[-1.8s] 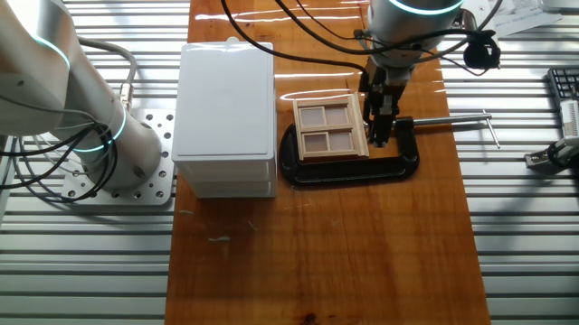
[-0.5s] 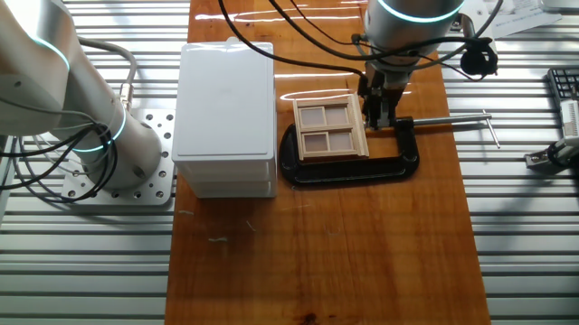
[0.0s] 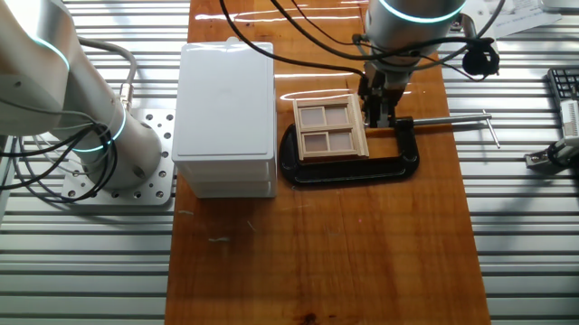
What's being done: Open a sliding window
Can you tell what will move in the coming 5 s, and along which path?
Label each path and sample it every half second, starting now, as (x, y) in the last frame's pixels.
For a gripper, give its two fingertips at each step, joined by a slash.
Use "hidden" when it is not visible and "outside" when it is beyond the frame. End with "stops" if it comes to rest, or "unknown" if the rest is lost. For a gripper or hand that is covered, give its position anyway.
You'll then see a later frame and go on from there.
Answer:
gripper: (369, 118)/(369, 118) (359, 112)/(359, 112) (343, 107)/(343, 107) (336, 105)/(336, 105) (334, 110)/(334, 110) stops

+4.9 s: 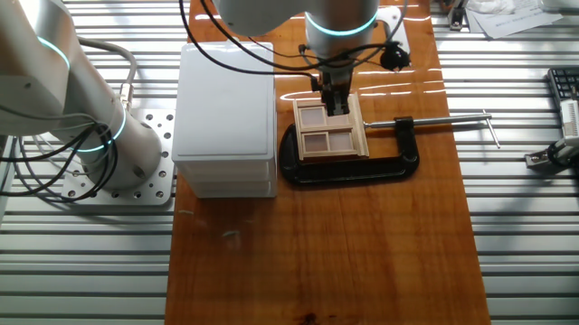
gripper: (331, 108)/(331, 108) (332, 109)/(332, 109) (332, 115)/(332, 115) (333, 116)/(333, 116) (333, 116)/(333, 116) (332, 116)/(332, 116) (332, 117)/(332, 117) (326, 116)/(326, 116) (320, 115)/(320, 115) stops

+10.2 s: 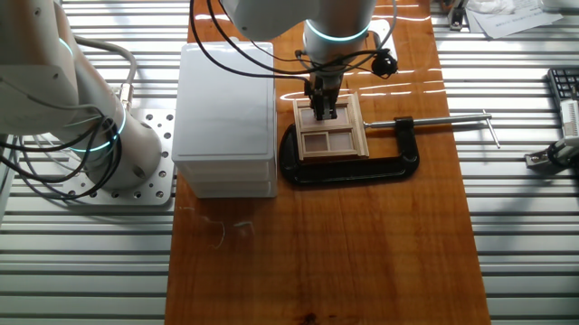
wooden sliding window sash: (312, 116) (312, 116) (312, 116) (312, 116) (313, 116) (313, 116) (314, 116) (317, 116) (320, 116) (322, 116) (325, 116)
gripper: (318, 115)/(318, 115) (318, 115)/(318, 115) (319, 115)/(319, 115) (319, 115)/(319, 115) (320, 115)/(320, 115) (321, 115)/(321, 115) (322, 115)/(322, 115) (324, 114)/(324, 114) (327, 114)/(327, 114) (329, 113)/(329, 113) (332, 113)/(332, 113)

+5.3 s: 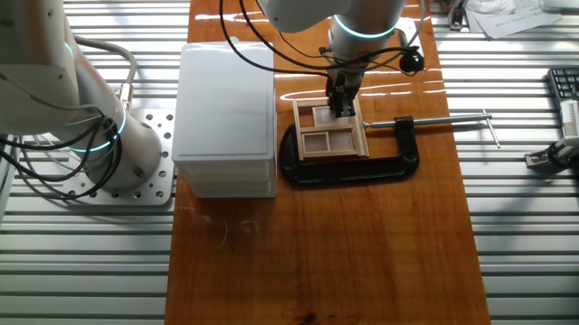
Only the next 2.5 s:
gripper: (333, 113)/(333, 113) (339, 112)/(339, 112) (342, 112)/(342, 112) (342, 112)/(342, 112) (337, 106)/(337, 106) (318, 103)/(318, 103)

